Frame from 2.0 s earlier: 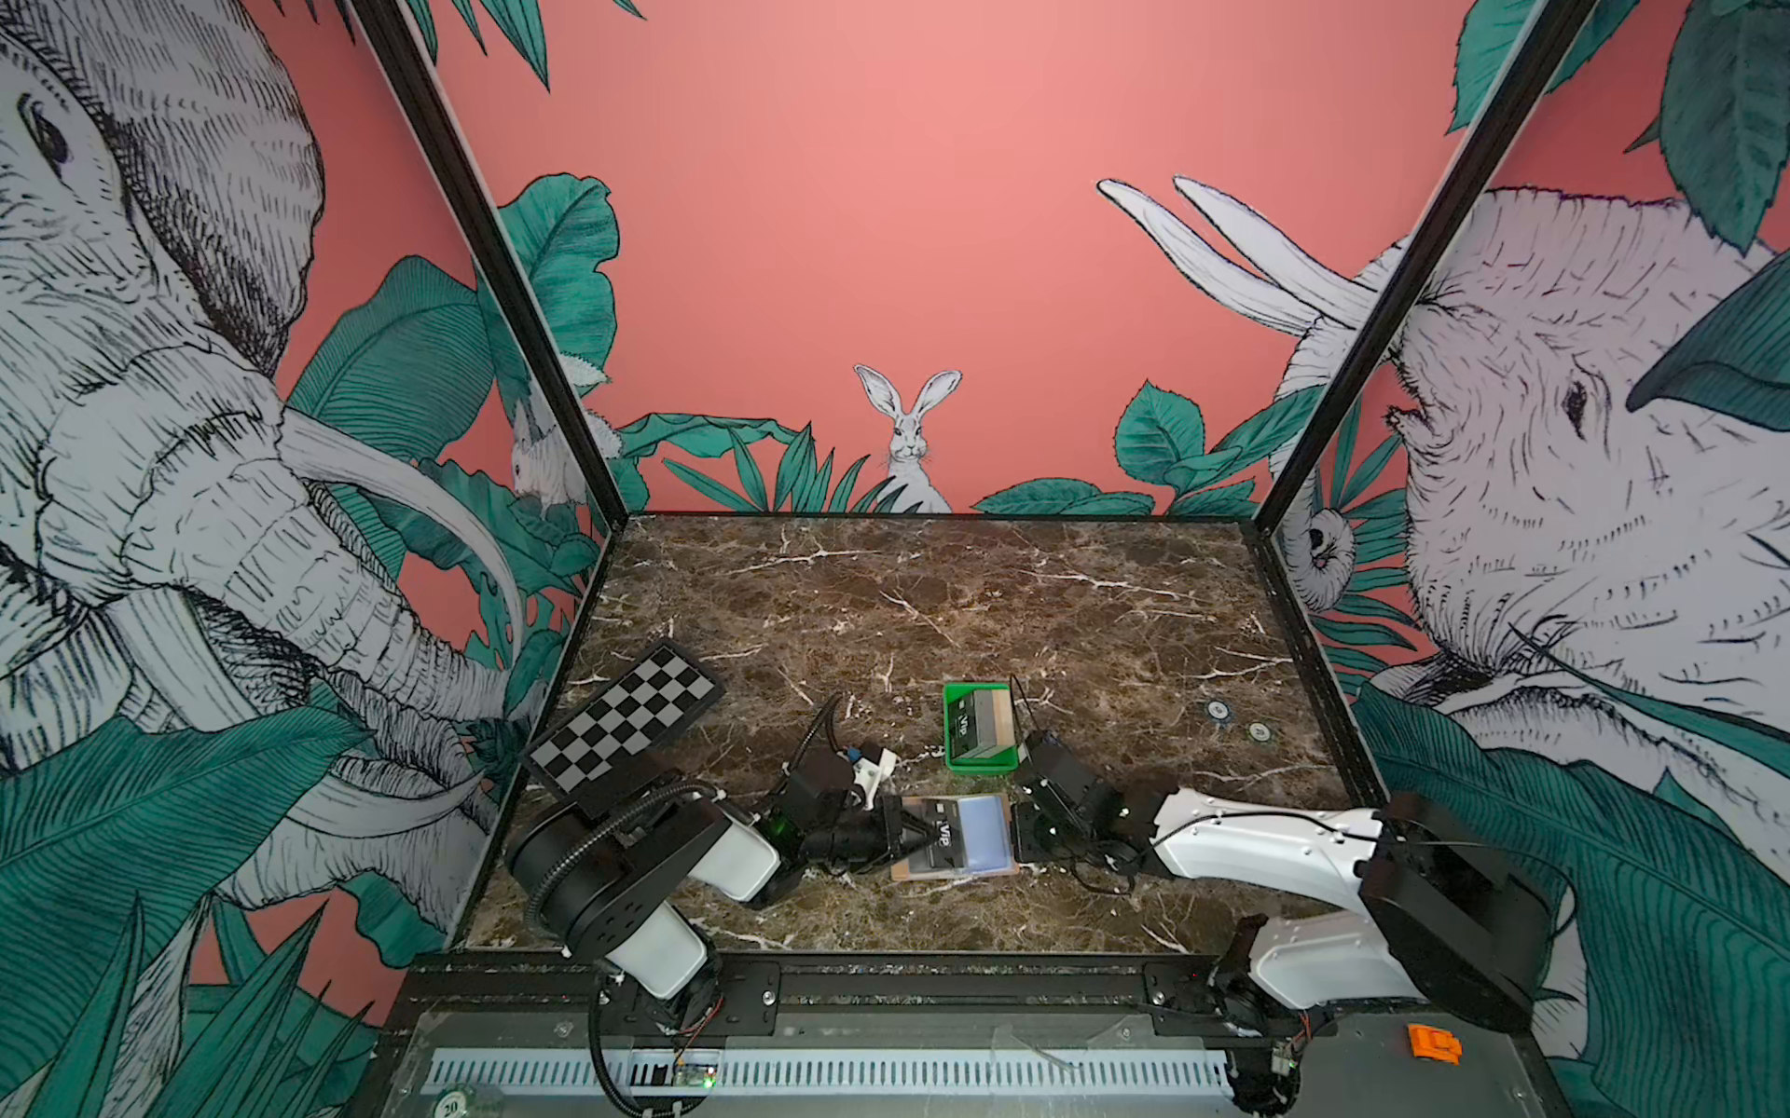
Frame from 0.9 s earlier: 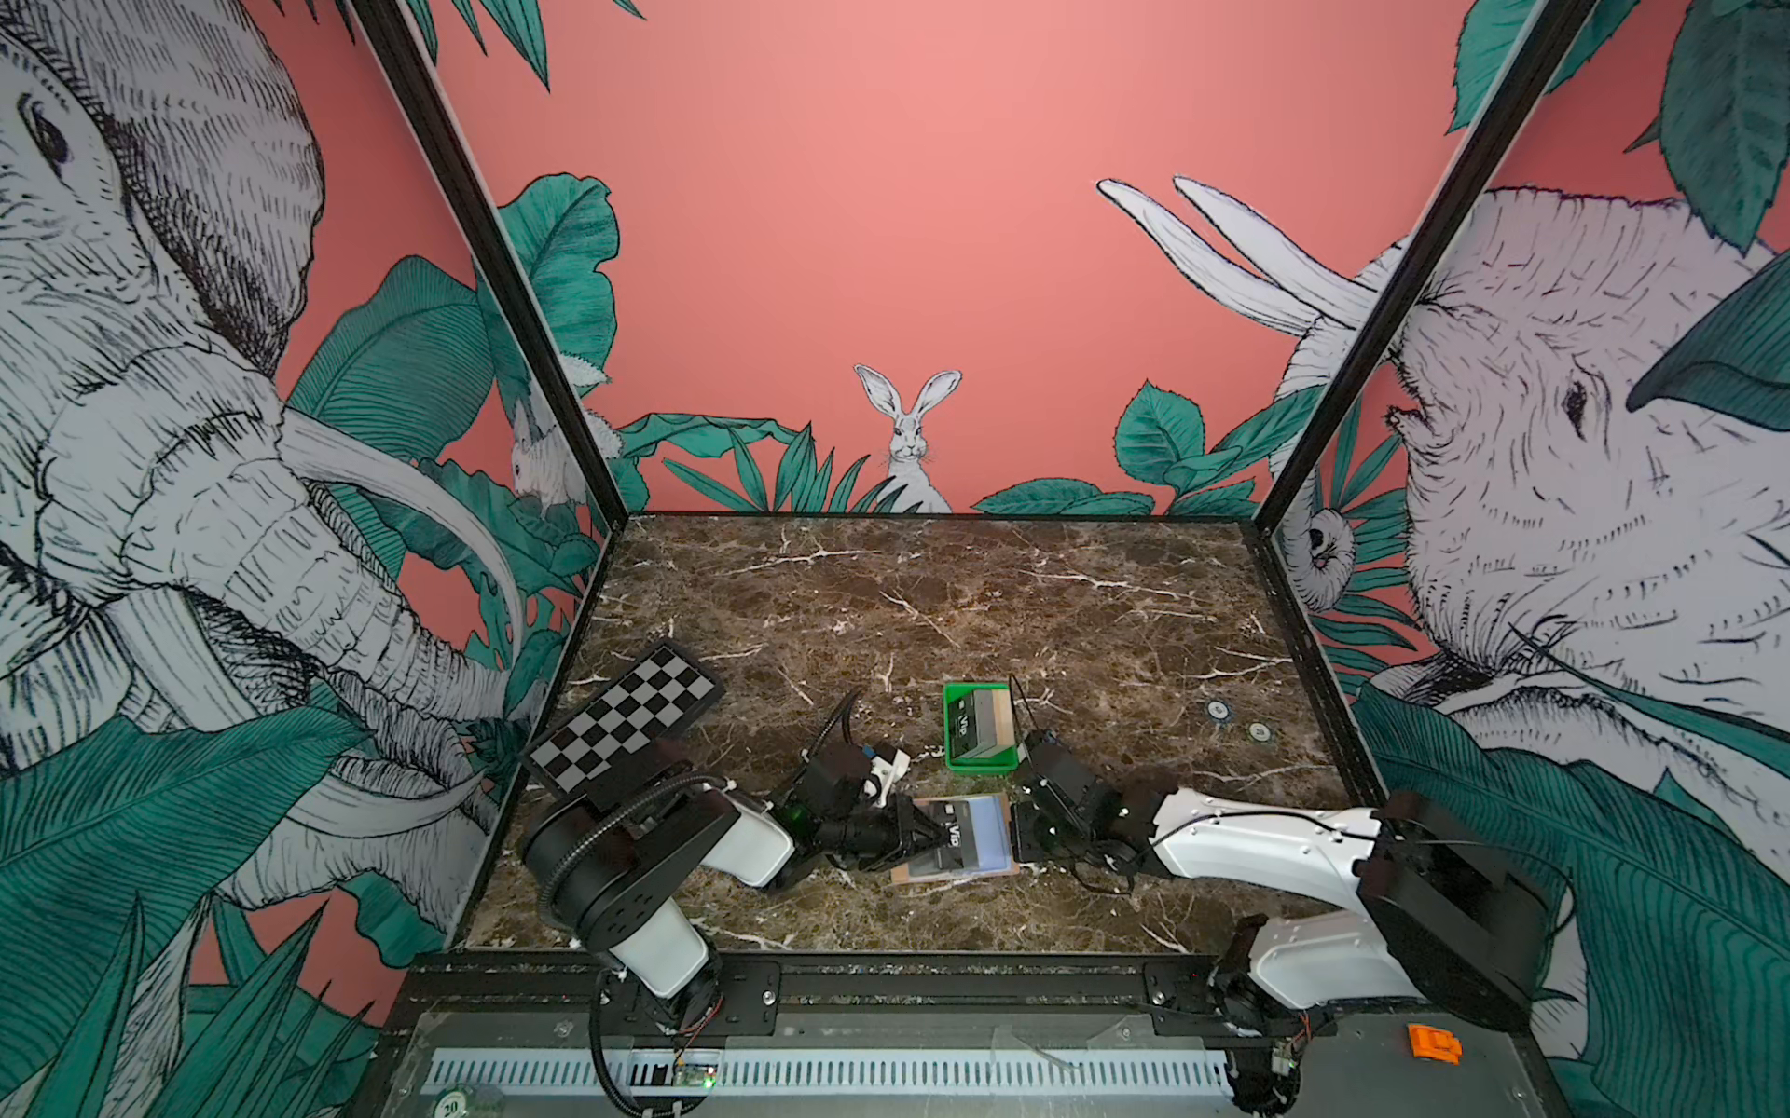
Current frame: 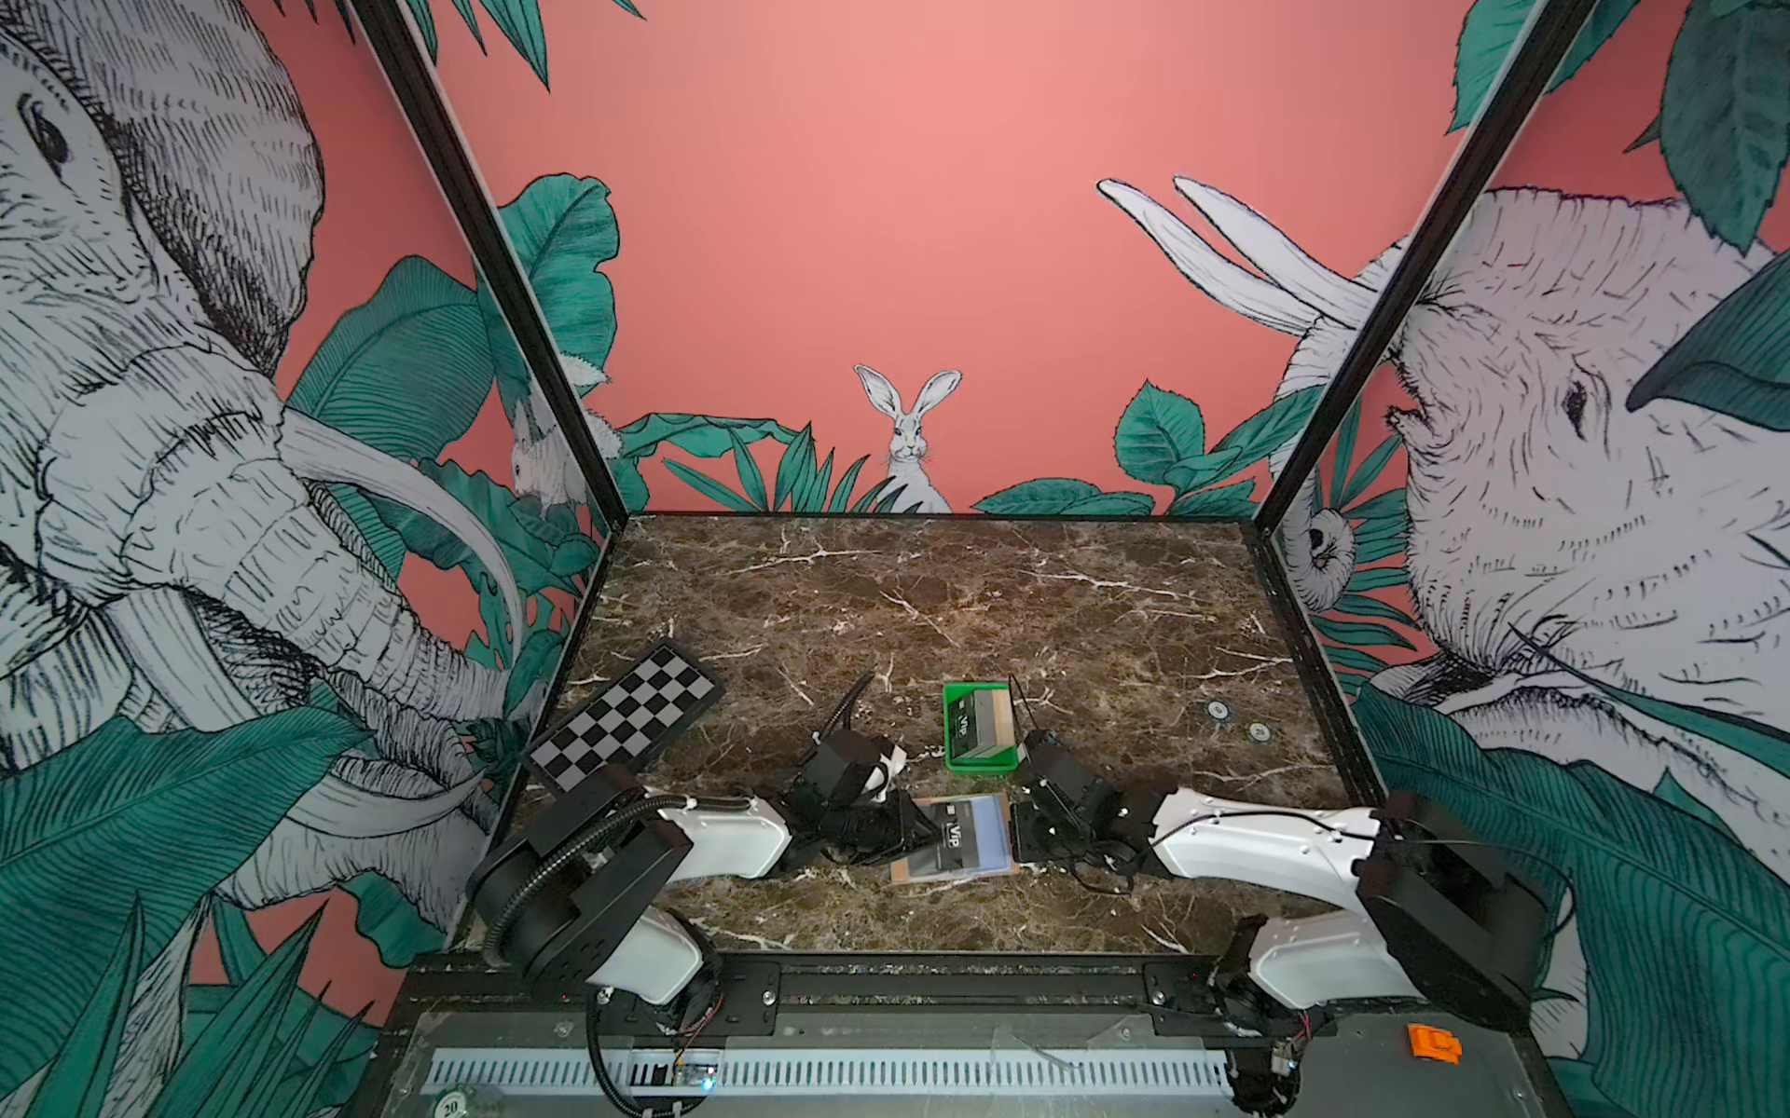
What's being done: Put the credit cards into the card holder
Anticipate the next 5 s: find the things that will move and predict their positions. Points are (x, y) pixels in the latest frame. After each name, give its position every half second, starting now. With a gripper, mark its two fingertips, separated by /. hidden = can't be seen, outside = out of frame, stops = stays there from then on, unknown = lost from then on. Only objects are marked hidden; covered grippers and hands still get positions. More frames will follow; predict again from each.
robot's left gripper: (933, 842)/(941, 838) (950, 844)/(956, 841) (957, 843)/(961, 841) (957, 843)/(959, 843) (955, 843)/(956, 842) (955, 843)/(956, 843) (956, 843)/(956, 843) (956, 843)/(957, 843) (954, 839)/(956, 839) (922, 806)/(927, 805) (904, 803)/(914, 801)
robot's right gripper: (1002, 835)/(1006, 835) (1002, 834)/(1005, 834) (1002, 834)/(1005, 834) (994, 821)/(999, 821) (979, 827)/(990, 828) (974, 831)/(985, 832) (979, 831)/(989, 832) (971, 829)/(980, 830) (965, 827)/(974, 827) (937, 822)/(948, 822) (921, 822)/(932, 821)

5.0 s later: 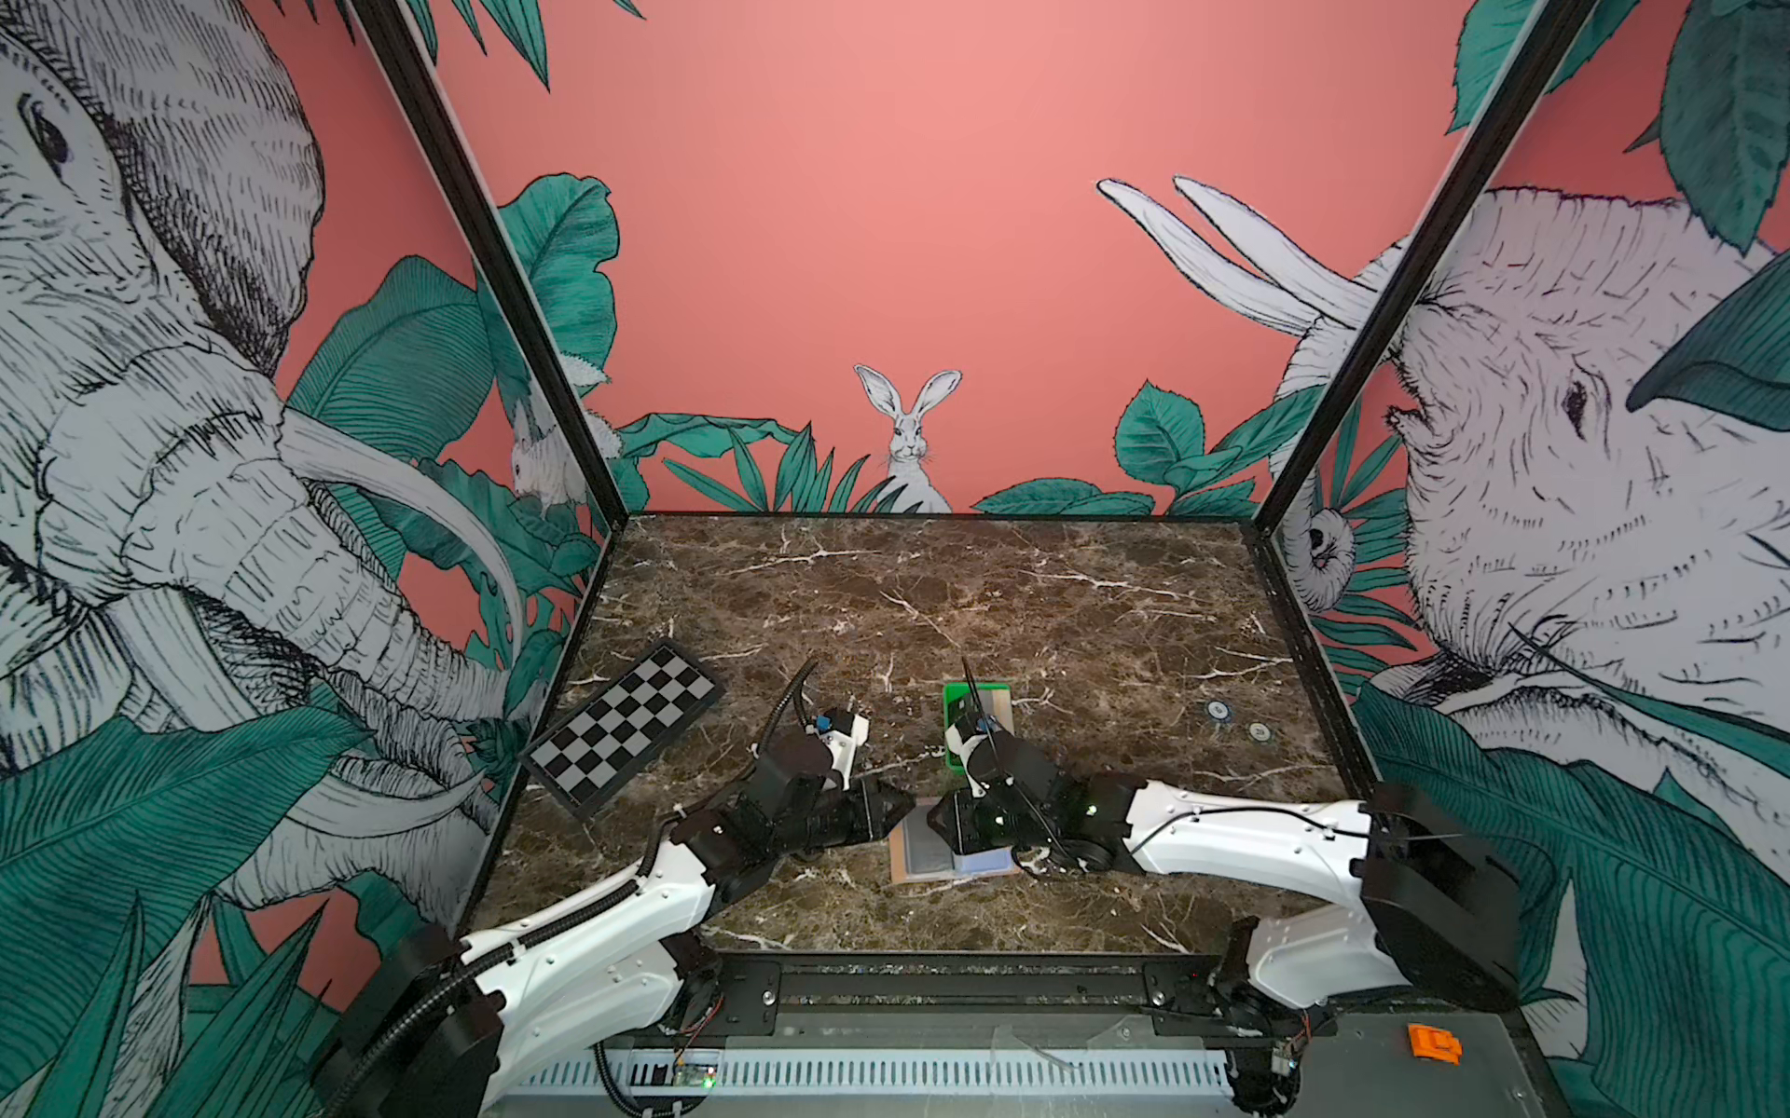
robot's left gripper: (904, 803)/(914, 801) (909, 796)/(920, 795) (927, 770)/(939, 770) (948, 741)/(960, 742) (959, 723)/(965, 723) stops
robot's right gripper: (921, 822)/(932, 821) (960, 795)/(974, 793) (996, 770)/(1021, 768) (993, 751)/(1032, 752) (972, 721)/(1014, 725) (964, 727)/(1007, 732) (963, 729)/(1005, 735) (971, 730)/(1013, 737) (980, 724)/(1023, 731) (982, 723)/(1024, 729) (978, 737)/(996, 741)

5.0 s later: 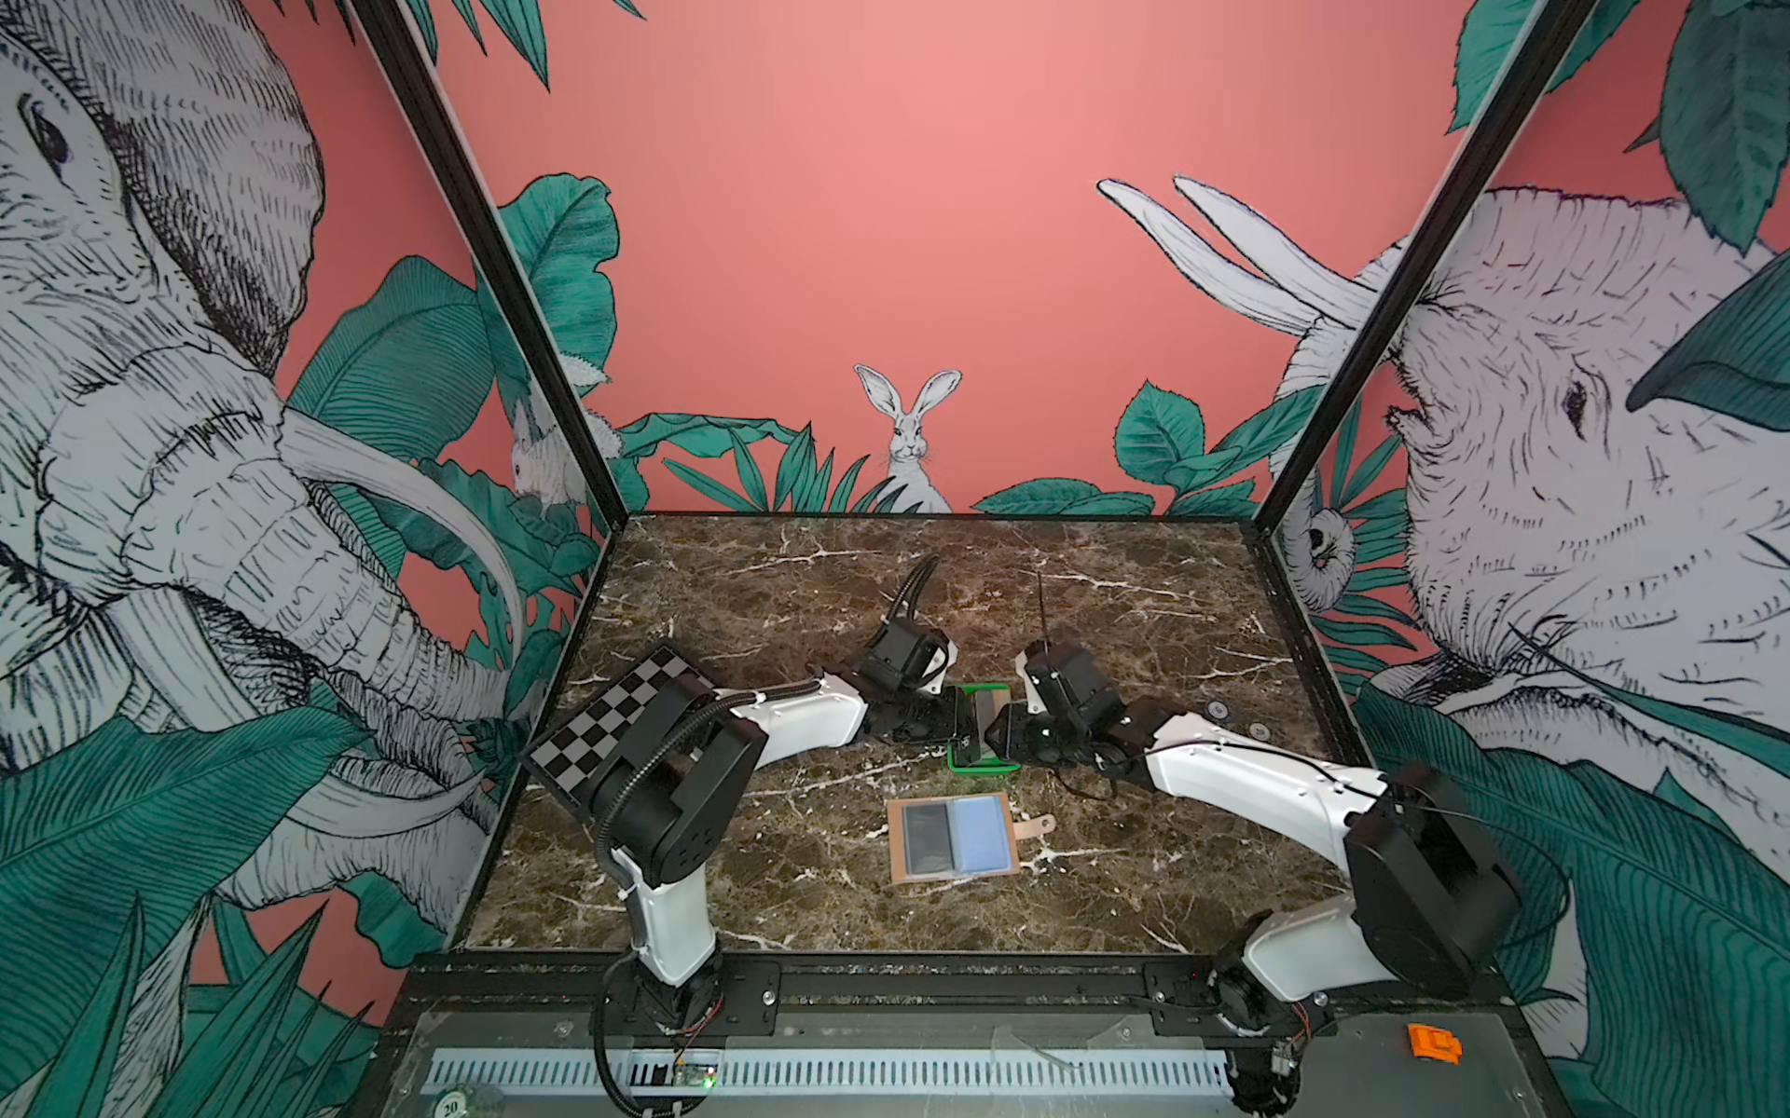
black credit card: (968, 721) (966, 719) (966, 717) (973, 713) (979, 708) (984, 703) (979, 697) (972, 692) (973, 712) (957, 775) (944, 802)
robot's left gripper: (969, 729)/(974, 728) (957, 730)/(963, 729) (946, 745)/(952, 744) (949, 743)/(955, 742) (937, 730)/(945, 728) (956, 731)/(964, 728) (963, 716)/(968, 711) (969, 705)/(971, 702) (963, 713)/(963, 713) (952, 781)/(952, 781) (929, 814)/(929, 814)
robot's right gripper: (978, 737)/(996, 741) (968, 754)/(976, 756) (965, 755)/(968, 756) (972, 753)/(972, 753) (986, 733)/(986, 733) (1009, 714)/(1009, 714) (1007, 716)/(1007, 716) (1003, 720)/(1003, 720) (1006, 731)/(1006, 731) (1002, 773)/(1007, 773) (1002, 824)/(1010, 824)

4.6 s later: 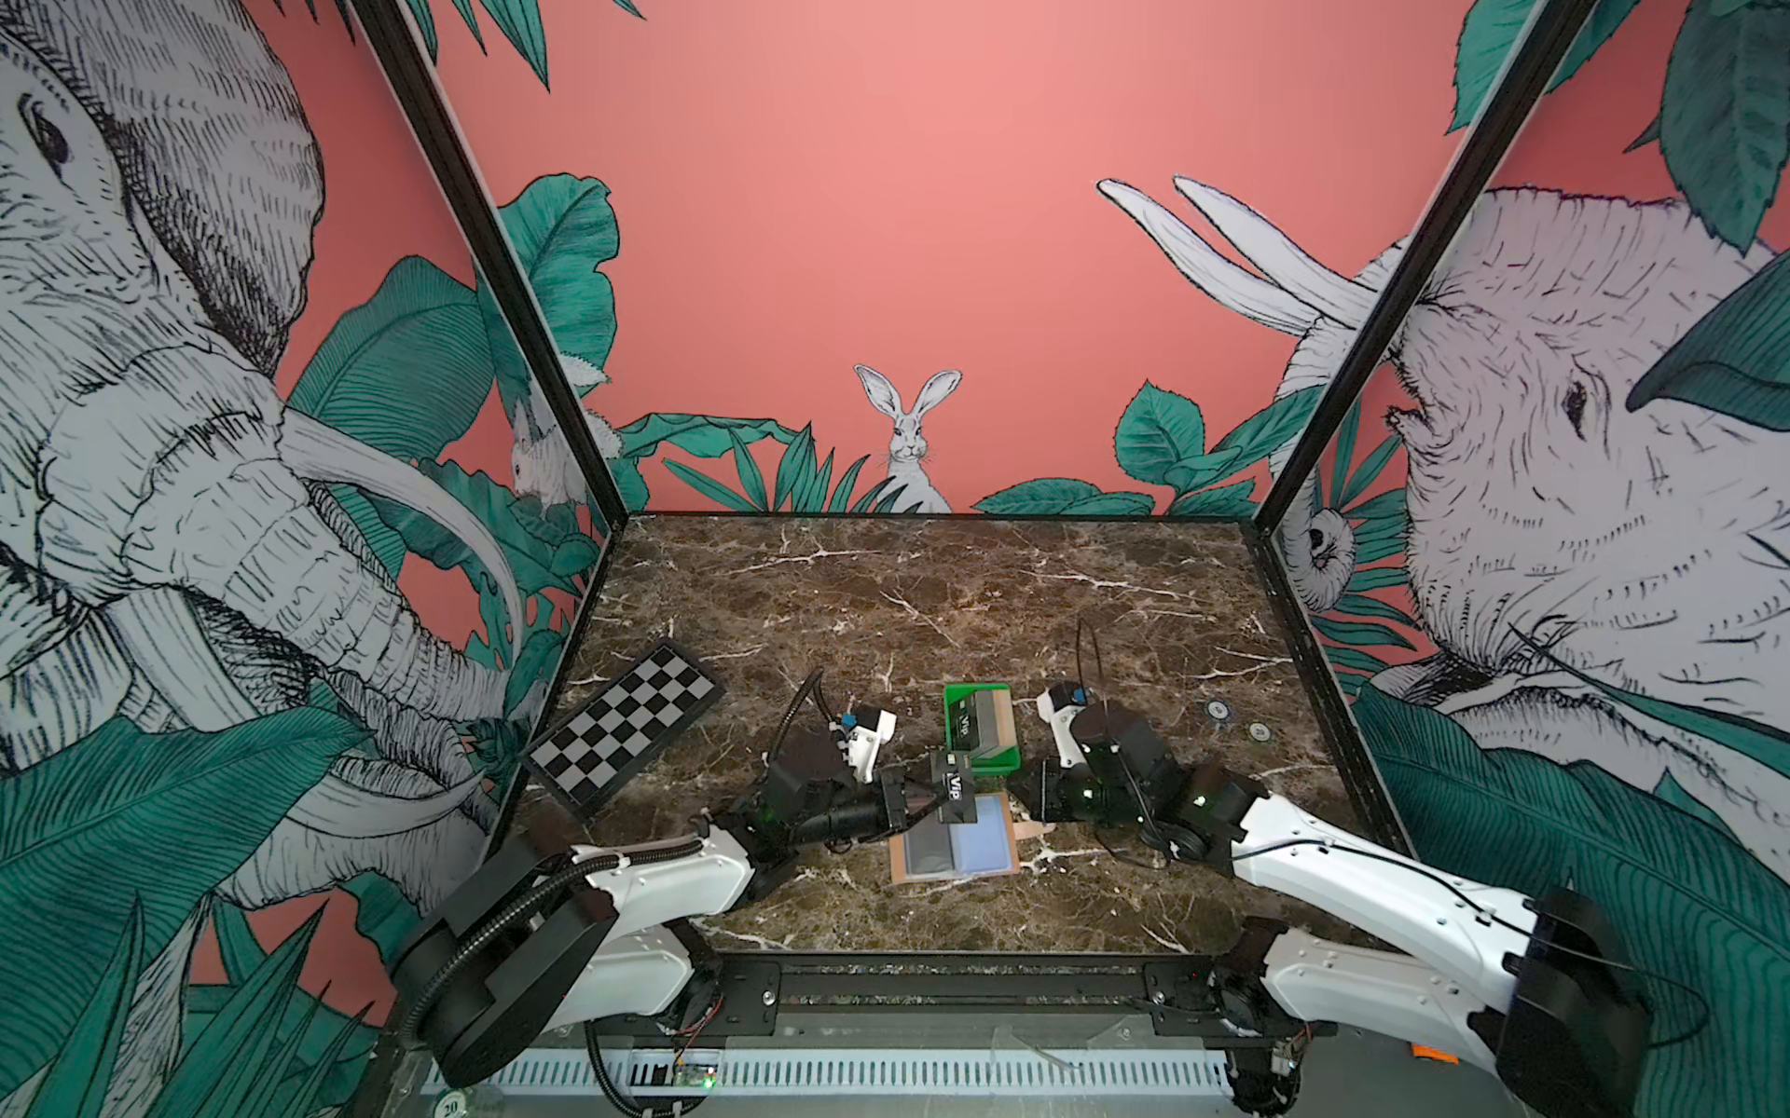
black credit card: (954, 788) (941, 805) (931, 821) (930, 828) (935, 831) (940, 834) (945, 836) (955, 836) stops
robot's left gripper: (946, 794)/(946, 794) (927, 818)/(927, 818) (928, 829)/(928, 829) (931, 836)/(931, 836) (937, 839)/(937, 839) (937, 844)/(937, 844) (939, 848)/(939, 848) (957, 846)/(957, 846) (939, 854)/(947, 850) (949, 850)/(957, 847) (954, 847)/(961, 844)
robot's right gripper: (1001, 787)/(1007, 787) (1004, 825)/(1011, 826) stops

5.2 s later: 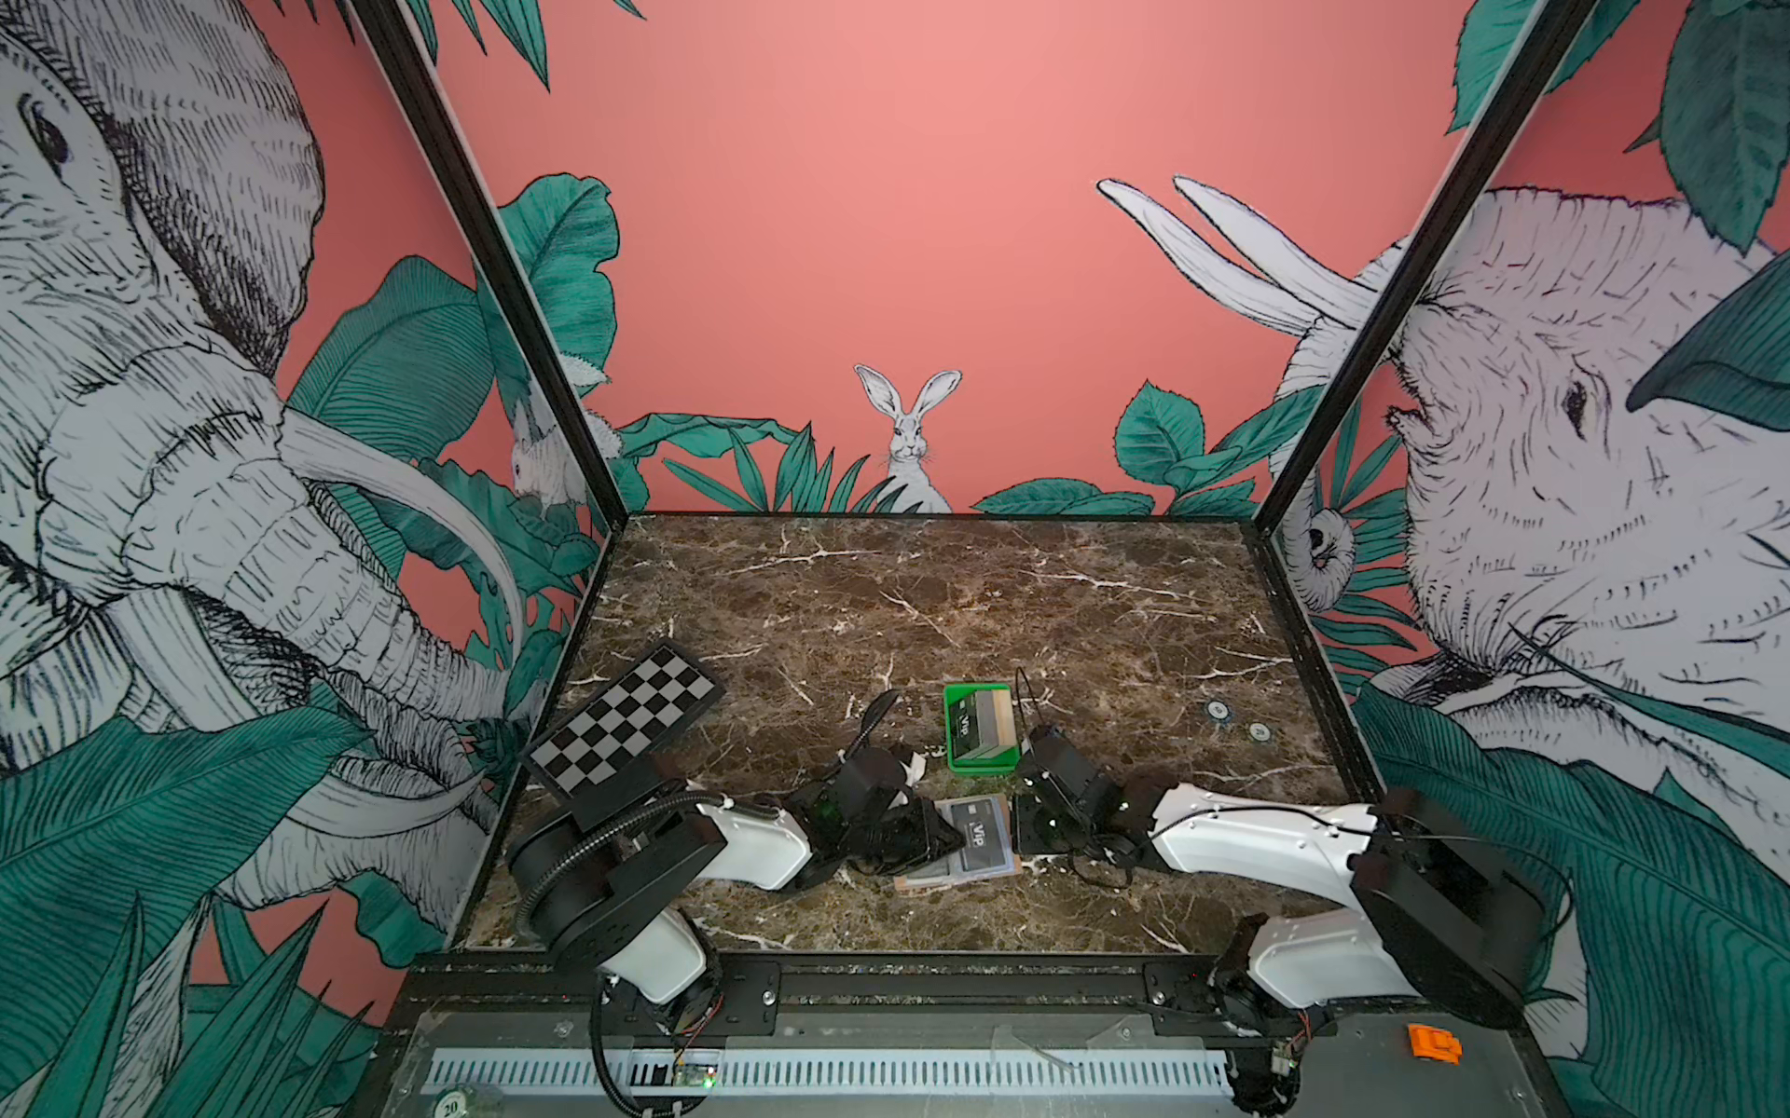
robot's left gripper: (959, 845)/(964, 843) (952, 838)/(957, 836) (939, 812)/(948, 811) (920, 805)/(932, 804) (940, 824)/(952, 828) (939, 834)/(950, 836) (939, 826)/(952, 827) (942, 826)/(953, 825) (947, 824)/(957, 823) stops
robot's right gripper: (1002, 830)/(1005, 830) (1001, 829)/(1005, 829) (1003, 810)/(1009, 810) (1003, 802)/(1014, 801) (987, 803)/(1001, 803) (997, 801)/(1012, 803) (1011, 800)/(1035, 799) (1026, 796)/(1046, 798) (1025, 796)/(1039, 798) (1016, 800)/(1024, 801) (1010, 806)/(1018, 807)

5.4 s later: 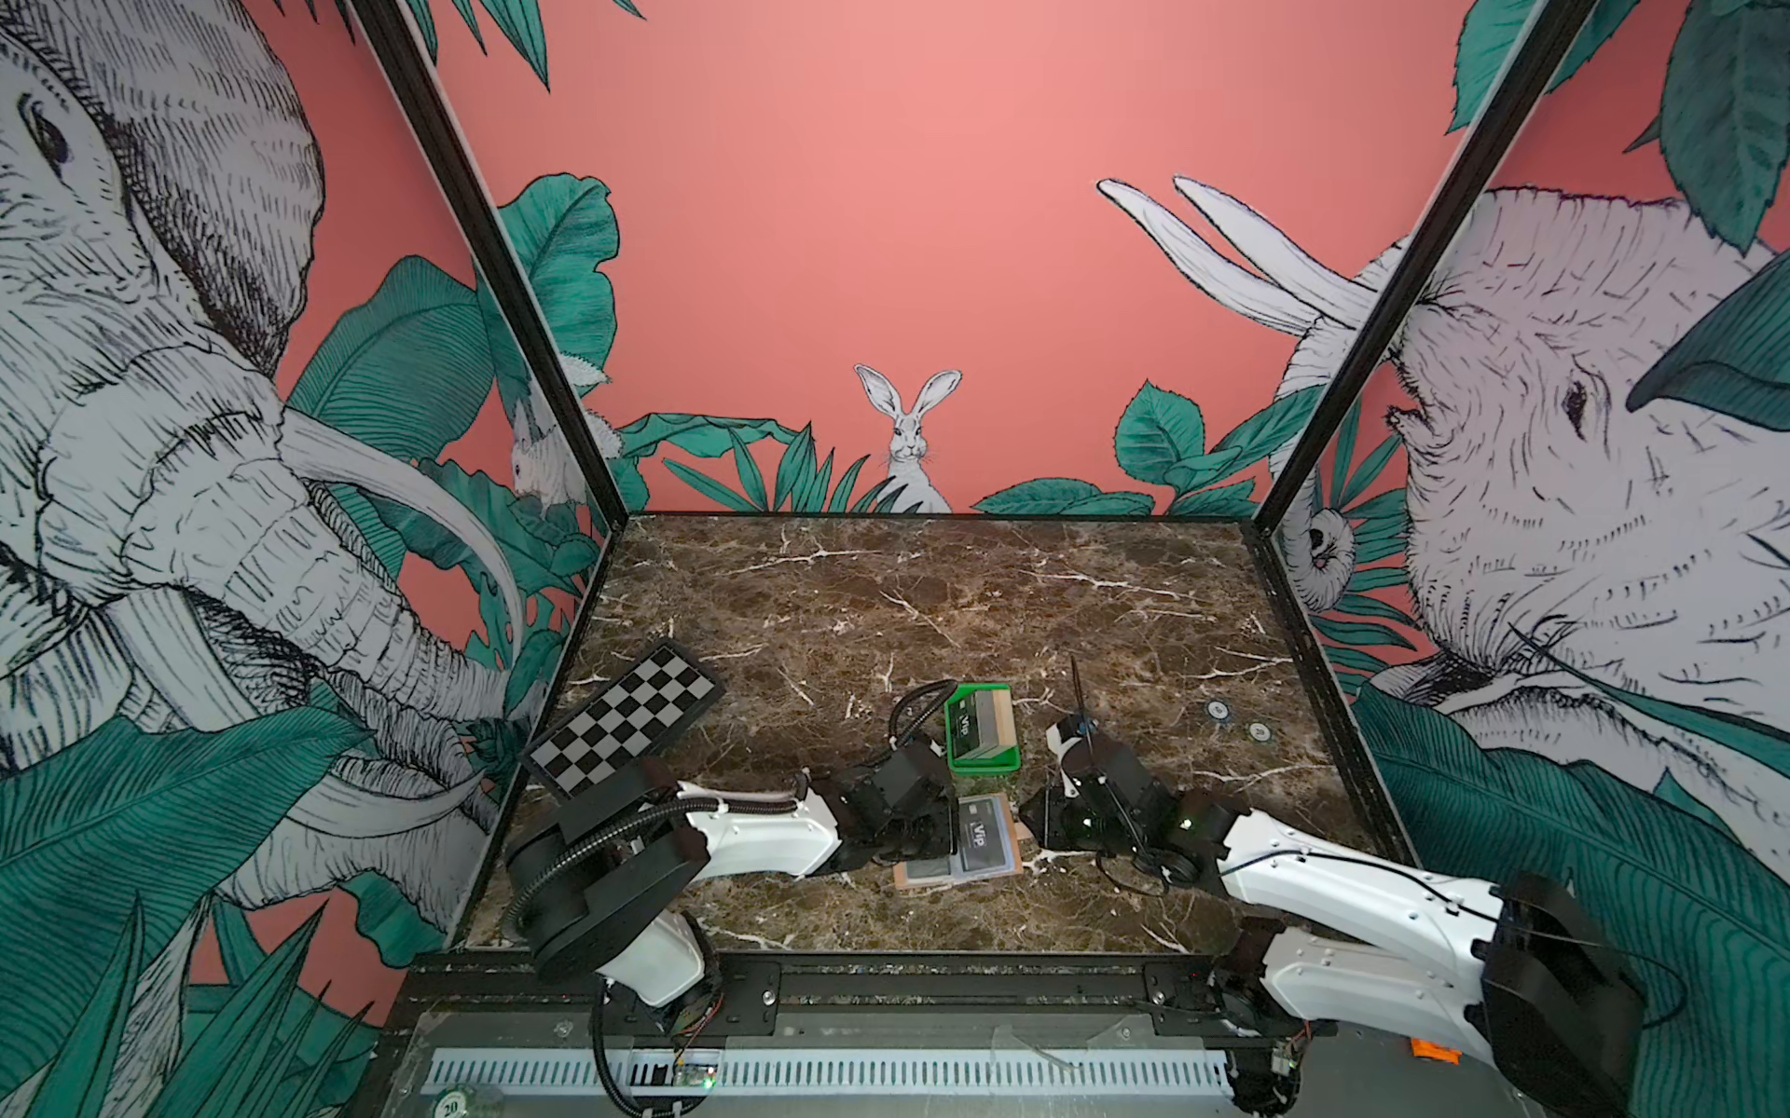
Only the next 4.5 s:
black credit card: (979, 836) (979, 836) (980, 834) (982, 833) (982, 833) (980, 832) (975, 829) (969, 826) (945, 836) (932, 843)
robot's left gripper: (956, 832)/(956, 832) (956, 832)/(956, 832) (957, 833)/(957, 833) (958, 833)/(958, 833) (960, 833)/(960, 833) (961, 833)/(961, 833) (961, 833)/(961, 833) (957, 834)/(957, 834) (921, 812)/(921, 812) (887, 801)/(898, 800)
robot's right gripper: (1013, 814)/(1023, 815) (996, 815)/(1005, 817) (985, 826)/(995, 827) (981, 828)/(991, 830) (984, 831)/(995, 833) (983, 832)/(992, 833) (976, 831)/(985, 832) (951, 823)/(964, 823) (933, 834)/(950, 833) (926, 833)/(945, 832)

